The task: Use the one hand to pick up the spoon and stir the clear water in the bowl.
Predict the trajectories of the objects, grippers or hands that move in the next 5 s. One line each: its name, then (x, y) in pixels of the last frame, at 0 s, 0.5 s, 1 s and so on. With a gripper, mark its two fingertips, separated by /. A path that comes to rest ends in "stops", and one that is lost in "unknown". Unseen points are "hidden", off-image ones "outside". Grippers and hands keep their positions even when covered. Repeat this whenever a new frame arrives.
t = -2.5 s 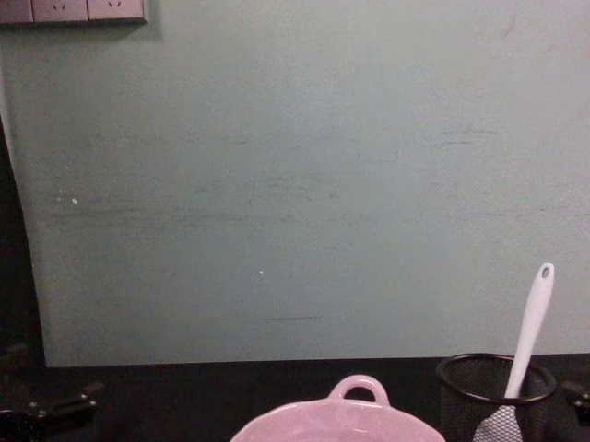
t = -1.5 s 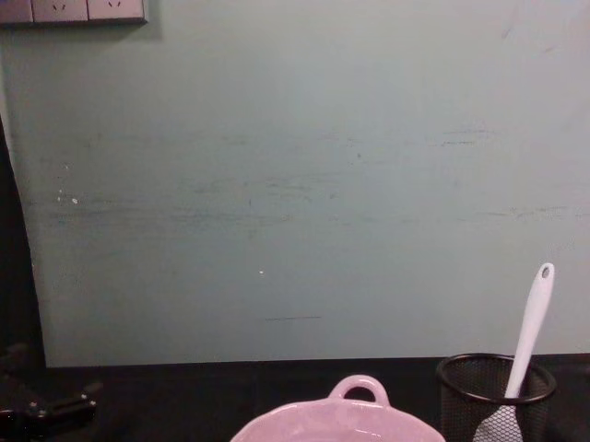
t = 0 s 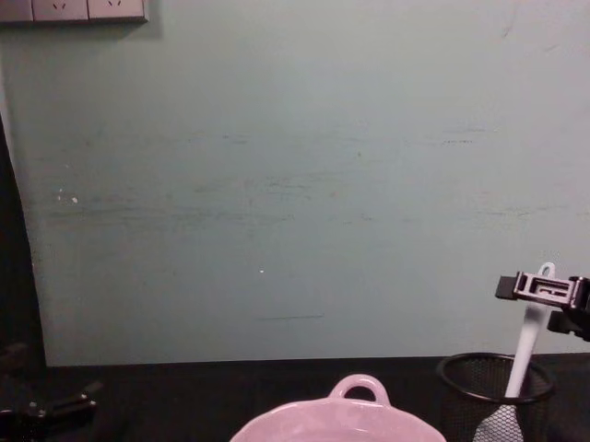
white spatula spoon: (516, 379) (516, 379) (516, 379) (520, 363) (519, 265) (465, 177) (374, 285) (344, 370) (300, 375) (341, 361) (352, 390)
robot's right gripper: (503, 288)/(554, 318) (507, 291)/(551, 316) (521, 298)/(542, 310) (529, 287)/(537, 291) (531, 198)/(538, 198) (464, 80)/(471, 80) (372, 186)/(379, 186) (333, 283)/(340, 279) (282, 297)/(291, 293) (328, 271)/(336, 268) (350, 294)/(358, 290)

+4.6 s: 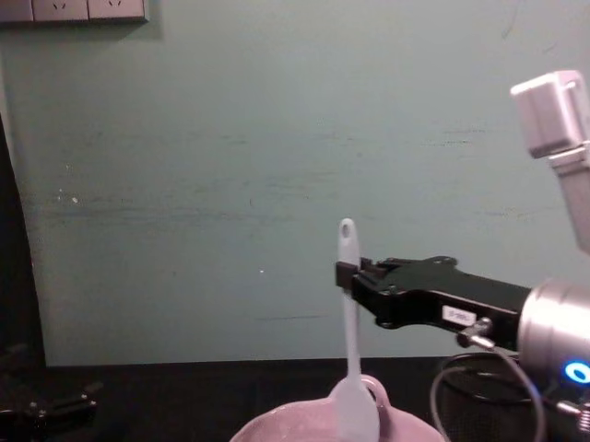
white spatula spoon: (353, 357) (351, 398) (351, 392) (351, 386) (351, 379) (317, 381) (348, 364) (328, 379) (305, 375) (357, 365) (306, 373)
robot's right gripper: (345, 270)/(353, 266) (341, 302)/(349, 298) (270, 285)/(279, 282) (325, 268)/(334, 264) (337, 293)/(345, 288) (287, 290)/(296, 286) (351, 271)/(359, 267) (307, 306)/(316, 302) (293, 276)/(302, 272) (354, 273)/(363, 269) (289, 290)/(298, 286)

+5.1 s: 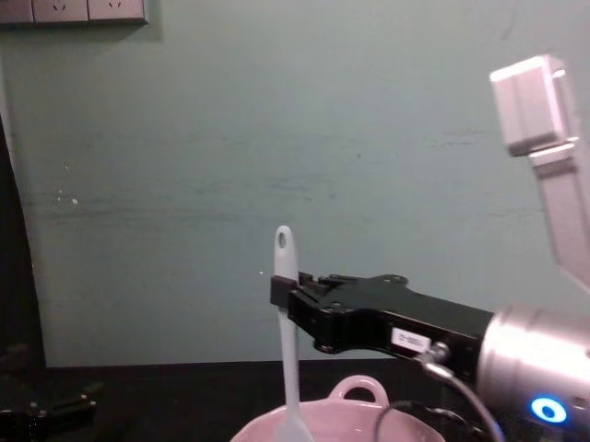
white spatula spoon: (290, 376) (336, 350) (338, 367) (313, 374) (330, 359) (325, 355) (321, 351) (312, 375) (290, 395) (315, 362) (336, 373)
robot's right gripper: (278, 287)/(288, 283) (323, 266)/(332, 262) (338, 276)/(347, 272) (283, 288)/(292, 284) (340, 271)/(349, 267) (296, 299)/(306, 295) (288, 272)/(297, 269) (347, 283)/(356, 279) (271, 303)/(281, 298) (298, 271)/(308, 267) (333, 288)/(342, 284)

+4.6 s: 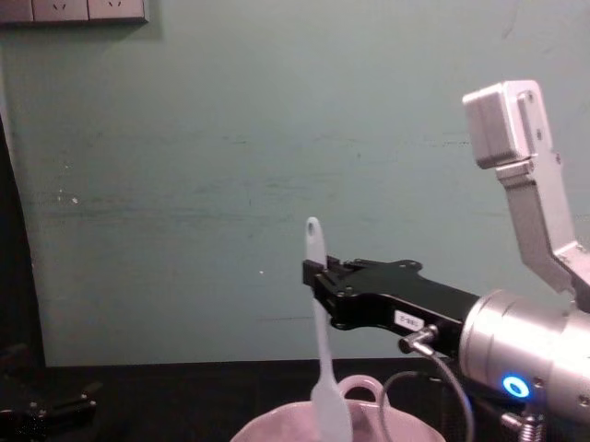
white spatula spoon: (324, 355) (338, 378) (341, 377) (343, 376) (320, 379) (310, 376) (370, 351) (401, 301) (462, 230) (531, 260) (519, 315)
robot's right gripper: (311, 269)/(321, 265) (327, 292)/(335, 288) (258, 304)/(267, 300) (326, 281)/(335, 277) (308, 296)/(317, 291) (282, 293)/(291, 289) (361, 274)/(369, 270) (402, 201)/(411, 200) (493, 120)/(501, 123) (555, 181)/(562, 185) (534, 237)/(541, 240)

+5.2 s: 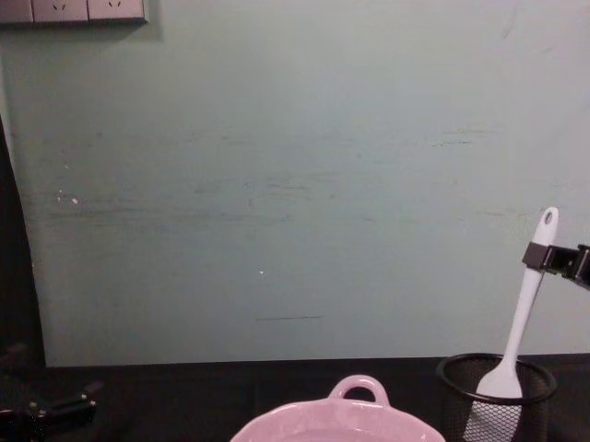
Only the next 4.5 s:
white spatula spoon: (514, 337) (511, 354) (508, 370) (509, 373) (513, 378) stops
robot's right gripper: (532, 253)/(539, 256) (522, 280)/(530, 283) (521, 292)/(528, 295) (509, 285)/(533, 295) (494, 290)/(542, 302) (520, 300)/(587, 280) (587, 263)/outside outside outside outside

